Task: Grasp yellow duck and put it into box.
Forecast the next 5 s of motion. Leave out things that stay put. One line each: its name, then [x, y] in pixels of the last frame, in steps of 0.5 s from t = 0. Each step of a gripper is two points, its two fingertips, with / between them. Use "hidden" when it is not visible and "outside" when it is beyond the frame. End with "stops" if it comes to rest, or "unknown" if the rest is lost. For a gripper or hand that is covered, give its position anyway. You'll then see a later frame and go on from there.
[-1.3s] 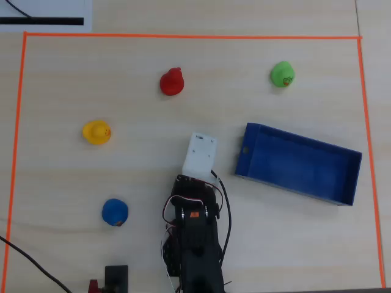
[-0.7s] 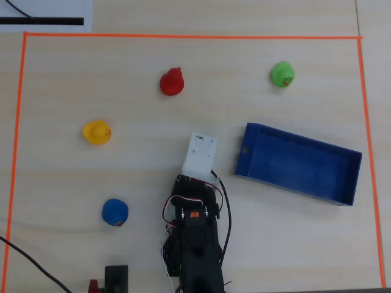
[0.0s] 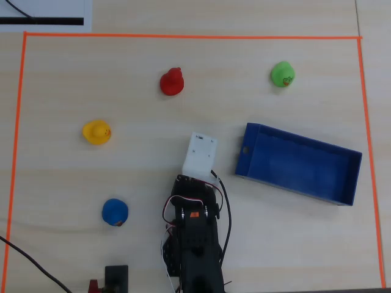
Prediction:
yellow rubber duck: [97, 132] [97, 132] [97, 132] [97, 132] [97, 132] [97, 132] [97, 132] [97, 132] [96, 132] [149, 110] [216, 82]
gripper: [191, 180]/[191, 180] [191, 180]/[191, 180] [191, 180]/[191, 180] [191, 176]/[182, 174] [177, 161]/[142, 147] [130, 159]/[94, 145] [117, 145]/[80, 129] [115, 144]/[80, 127] [116, 140]/[83, 123] [116, 137]/[112, 135] [224, 88]/[221, 85]

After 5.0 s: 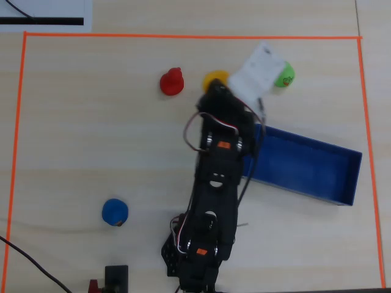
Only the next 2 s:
yellow rubber duck: [216, 82] [280, 143] [302, 160] stops
gripper: [224, 88]/[221, 85] [317, 175]/[315, 171] [308, 167]/[299, 149] [244, 154]/[238, 147] [199, 180]/[199, 180]

